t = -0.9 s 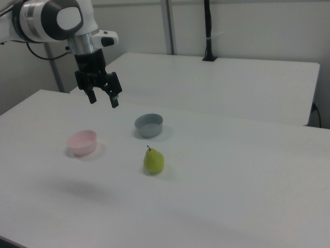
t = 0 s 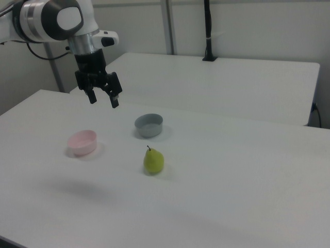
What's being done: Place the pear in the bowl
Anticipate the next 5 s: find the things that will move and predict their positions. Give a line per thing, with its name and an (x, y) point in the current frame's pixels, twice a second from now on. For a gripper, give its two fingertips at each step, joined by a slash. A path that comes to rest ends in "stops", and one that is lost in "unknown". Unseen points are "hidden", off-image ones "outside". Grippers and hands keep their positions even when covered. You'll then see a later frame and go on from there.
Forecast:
gripper: (116, 106)/(96, 103) (117, 107)/(97, 103) (117, 107)/(97, 103) (117, 107)/(97, 103) (125, 110)/(105, 106) (155, 124)/(133, 120) (161, 141)/(139, 138) (163, 156)/(141, 154) (165, 162)/(144, 160) stops

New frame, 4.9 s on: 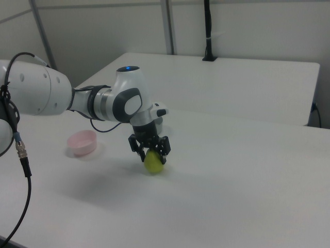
green pear: (154, 161) (140, 137) (125, 114) (86, 119) (74, 125) (77, 131) (80, 138) stops
gripper: (164, 163)/(146, 161) (159, 144)/(141, 143) (136, 116)/(118, 116) (86, 119)/(70, 119) (88, 130)/(73, 130) (90, 137)/(75, 136) (88, 137)/(71, 136) (89, 135)/(71, 135) (86, 115)/(68, 114) (106, 95)/(85, 95) (117, 96)/(96, 93)

